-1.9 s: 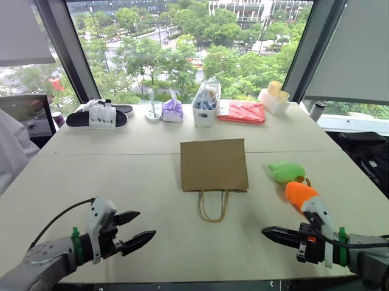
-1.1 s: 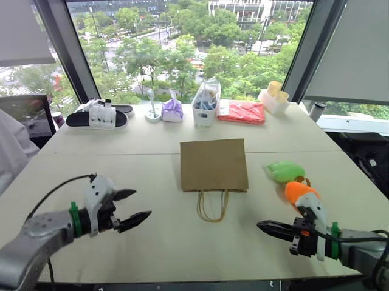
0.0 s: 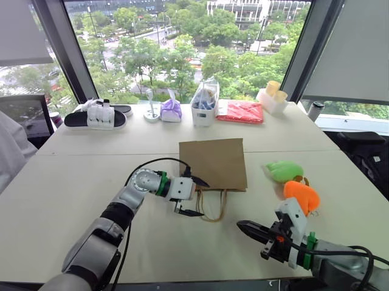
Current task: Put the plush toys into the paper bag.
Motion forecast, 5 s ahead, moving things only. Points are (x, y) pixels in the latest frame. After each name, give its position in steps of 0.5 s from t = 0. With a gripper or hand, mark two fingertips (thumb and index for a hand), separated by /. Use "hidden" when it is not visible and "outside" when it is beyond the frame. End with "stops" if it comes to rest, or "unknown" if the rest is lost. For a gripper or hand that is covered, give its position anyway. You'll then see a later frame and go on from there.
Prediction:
brown paper bag: (214, 167) (213, 167) (214, 156) (212, 158) (201, 164) (194, 167) (190, 170) (193, 171) (196, 172) stops
orange plush toy: (303, 195) (303, 195) (296, 194) (292, 192) (291, 192) (289, 191) (288, 190) (288, 190) (287, 189) (282, 180) (252, 180)
green plush toy: (286, 172) (286, 172) (280, 170) (275, 169) (275, 168) (273, 167) (272, 167) (274, 168) stops
left gripper: (210, 186)/(204, 215) (211, 197)/(210, 199) (220, 155)/(220, 157) (221, 153)/(221, 155) (226, 153)/(226, 155) (222, 145)/(222, 147) (218, 145)/(218, 147) (223, 149)/(223, 151) (225, 151)/(225, 153) stops
right gripper: (236, 224)/(238, 222) (238, 222)/(239, 220) (221, 198)/(223, 196) (213, 173)/(215, 171) (194, 174)/(197, 169) (190, 175)/(196, 167) (203, 176)/(209, 170) (252, 184)/(264, 178) (280, 187)/(292, 181) (278, 179)/(283, 176) (248, 180)/(252, 177)
human hand: outside (342, 135)/(342, 138) (317, 128)/(318, 132) (312, 126)/(314, 130) (311, 127)/(313, 131) (309, 125)/(311, 130) (309, 125)/(310, 129) (311, 127)/(313, 131) (314, 129)/(315, 133) (316, 129)/(318, 133) (317, 130)/(319, 134)

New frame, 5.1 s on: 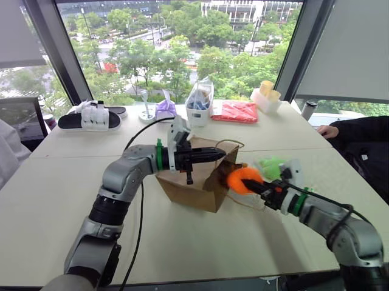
brown paper bag: (198, 173) (198, 179) (197, 180) (197, 181) (197, 181) (196, 180) (201, 181) (204, 181) (207, 181) (205, 181) (215, 180)
orange plush toy: (244, 180) (221, 182) hidden hidden hidden hidden hidden hidden hidden hidden hidden
green plush toy: (275, 168) (275, 168) (275, 168) (275, 168) (273, 167) (271, 159) (244, 172) (226, 182) (224, 184) (222, 185) (226, 178)
right gripper: (241, 180)/(244, 178) (209, 183)/(215, 177) (211, 184)/(219, 172) (260, 162)/(277, 159) (265, 160)/(279, 159) (268, 154)/(276, 152) (237, 166)/(245, 163) (216, 182)/(225, 168) (258, 158)/(275, 157) (275, 192)/(277, 192) (275, 162)/(277, 162)

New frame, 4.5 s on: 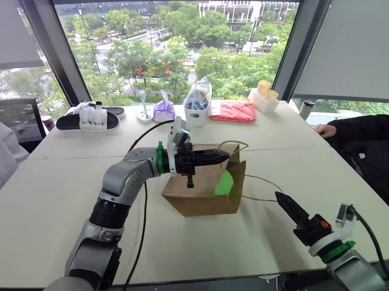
brown paper bag: (205, 181) (215, 180) (224, 178) (228, 180) (227, 185) (228, 185) (228, 185) (228, 185) (229, 184) (230, 186) (232, 187)
green plush toy: (222, 185) (226, 178) (230, 172) (229, 174) (228, 179) stops
left gripper: (230, 155)/(230, 156) (229, 147)/(229, 148) (229, 138)/(229, 140) (216, 137)/(216, 139) (220, 141)/(220, 144) (200, 137)/(207, 147) (177, 143)/(185, 156) (177, 168)/(186, 184) (191, 173)/(200, 194) (199, 182)/(204, 193) (207, 190)/(207, 192)
right gripper: (275, 192)/(277, 192) (275, 162)/(277, 162) (275, 133)/(277, 131) (261, 128)/(263, 127) (265, 143)/(267, 142) (279, 150)/(281, 145) (309, 162)/(312, 152) (232, 201)/(234, 199) (212, 192)/(214, 190) (215, 190)/(217, 189) (218, 189)/(219, 187)

